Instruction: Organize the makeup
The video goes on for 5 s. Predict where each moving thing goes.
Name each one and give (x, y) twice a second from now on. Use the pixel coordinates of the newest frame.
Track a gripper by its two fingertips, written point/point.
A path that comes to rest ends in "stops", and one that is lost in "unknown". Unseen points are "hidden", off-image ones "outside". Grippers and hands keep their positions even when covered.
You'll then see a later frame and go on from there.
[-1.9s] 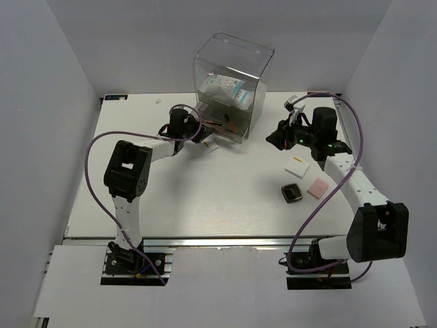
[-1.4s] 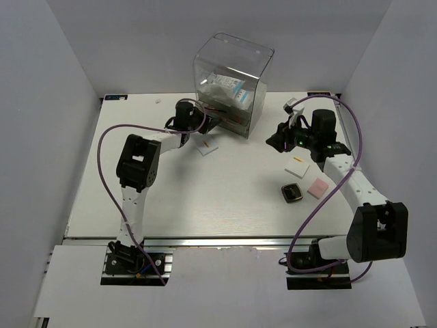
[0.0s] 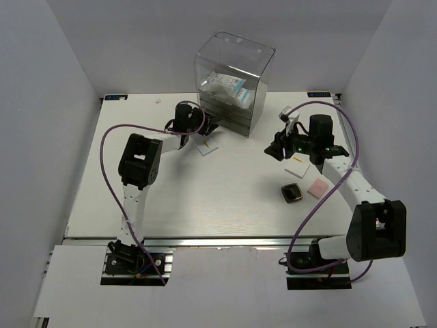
robot's left gripper: (218, 125)/(220, 119) (216, 123)/(218, 117) (218, 119)/(219, 117) (219, 119)/(219, 119) (218, 121)/(218, 121) (215, 129)/(216, 125) (217, 119)/(218, 114) (218, 119)/(218, 115) (218, 118)/(219, 115) (220, 115)/(220, 115) (217, 120)/(217, 120)
robot's right gripper: (265, 150)/(271, 144) (258, 159)/(264, 151) (256, 161)/(261, 154) stops

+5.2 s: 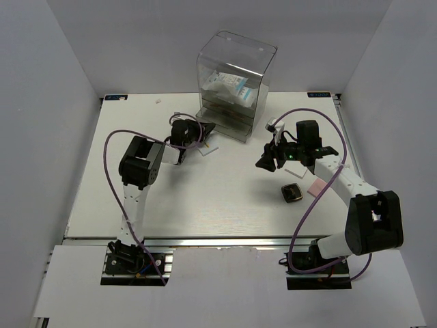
smoky transparent drawer: (226, 120) (223, 127) (219, 133) (218, 133) (218, 133) (218, 133) (220, 131) (221, 129) stops
white square palette with orange label: (207, 146) (205, 150) (201, 156) stops
robot's left gripper: (214, 125)/(214, 124) (209, 135)/(209, 135) (204, 144)/(204, 142) (198, 140)/(204, 133) (190, 154)/(190, 154) (197, 145)/(197, 145) (199, 138)/(204, 133) (202, 135)/(207, 130) (196, 127)/(207, 117) (174, 138)/(191, 132) (179, 142)/(198, 140)
robot's right gripper: (256, 164)/(261, 156) (256, 164)/(261, 156) (256, 164)/(262, 156) (257, 166)/(262, 158) (257, 167)/(263, 159) (257, 167)/(263, 159) (258, 167)/(263, 159) (258, 167)/(263, 159) (257, 167)/(264, 158) (258, 168)/(268, 153) (261, 168)/(271, 152)

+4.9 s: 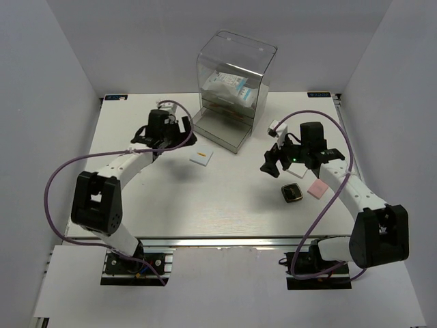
white square palette with orange label: (201, 156) (201, 156) (201, 156) (203, 153) (207, 146) (213, 125) (219, 129) stops
black compact with gold rim: (292, 193) (292, 193) (292, 193) (292, 193) (292, 193) (292, 193) (292, 193) (292, 193) (292, 193) (291, 192) (285, 184)
robot's left gripper: (177, 142)/(196, 139) (186, 153)/(204, 157) (192, 153)/(210, 158) (195, 153)/(211, 157) (200, 149)/(216, 149) (210, 123)/(221, 112) (209, 126)/(220, 112) (192, 114)/(208, 103) (172, 142)/(189, 133) (167, 151)/(184, 141) (165, 153)/(182, 144)
robot's right gripper: (260, 168)/(271, 153) (264, 170)/(275, 156) (263, 170)/(275, 156) (263, 170)/(275, 156) (264, 170)/(276, 156) (266, 168)/(279, 154) (267, 169)/(281, 155) (277, 183)/(294, 174) (285, 193)/(304, 185) (285, 198)/(303, 191) (284, 197)/(299, 190)

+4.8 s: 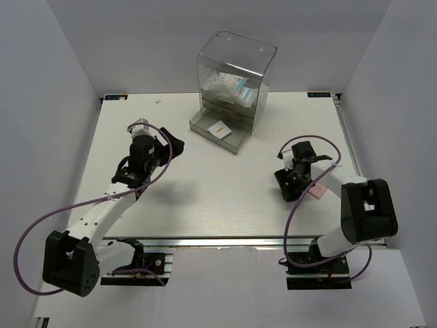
black compact with gold rim: (291, 192) (272, 168) (249, 146) (225, 133) (225, 134) (232, 139) stops
white square palette with orange label: (297, 167) (297, 167) (297, 167) (297, 167) (297, 167) (297, 167) (296, 165) (295, 162) (296, 162) (297, 164) (271, 159)
robot's right gripper: (285, 197)/(300, 191) (273, 183)/(284, 172) (240, 149)/(249, 135) (222, 130)/(233, 118) (220, 130)/(233, 115) (237, 146)/(246, 129) (284, 164)/(298, 153) (289, 174)/(300, 161) (293, 172)/(303, 158) (293, 173)/(302, 161) (274, 171)/(280, 158)

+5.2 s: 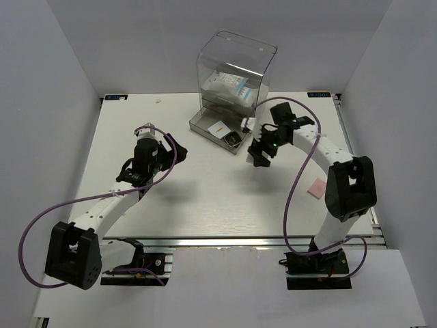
white square palette with orange label: (256, 156) (221, 128) stops
pink square compact: (318, 188) hidden (318, 188) (318, 188) (318, 188) (318, 188) (318, 188) (318, 186) (304, 177) (248, 146) (228, 134)
robot's right gripper: (255, 164)/(260, 149) (217, 135)/(226, 120) (221, 128)/(232, 114) (221, 131)/(233, 116) (259, 135)/(272, 121) (312, 194)/(327, 181) (312, 195)/(324, 182) (313, 192)/(325, 178) (300, 187)/(309, 175) (229, 141)/(238, 126) (221, 136)/(231, 123)

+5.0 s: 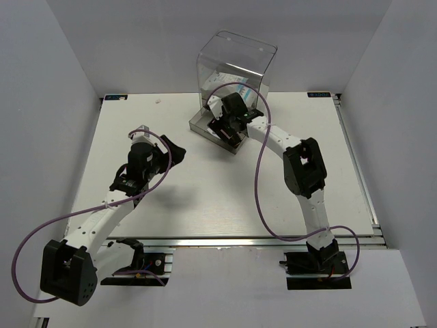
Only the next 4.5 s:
smoky transparent drawer: (222, 128) (222, 128) (222, 128) (222, 128) (222, 127) (225, 123) (228, 118) (229, 114) stops
pink square compact: (226, 133) (233, 137) (235, 138) hidden hidden (238, 134) (240, 131) hidden hidden hidden
robot's left gripper: (168, 159)/(184, 150) (174, 159)/(190, 151) (193, 158)/(194, 158) (190, 154)/(193, 153) (169, 155)/(181, 149) (168, 158)/(181, 152) (169, 159)/(182, 153) (169, 158)/(183, 151) (171, 155)/(184, 148) (180, 147)/(196, 142)
robot's right gripper: (222, 136)/(232, 123) (224, 138)/(236, 123) (226, 139)/(226, 139) (215, 151)/(215, 151) (210, 154)/(210, 154) (215, 147)/(215, 147) (219, 137)/(219, 137) (229, 133)/(236, 123) (224, 148)/(233, 131) (251, 132)/(266, 119)

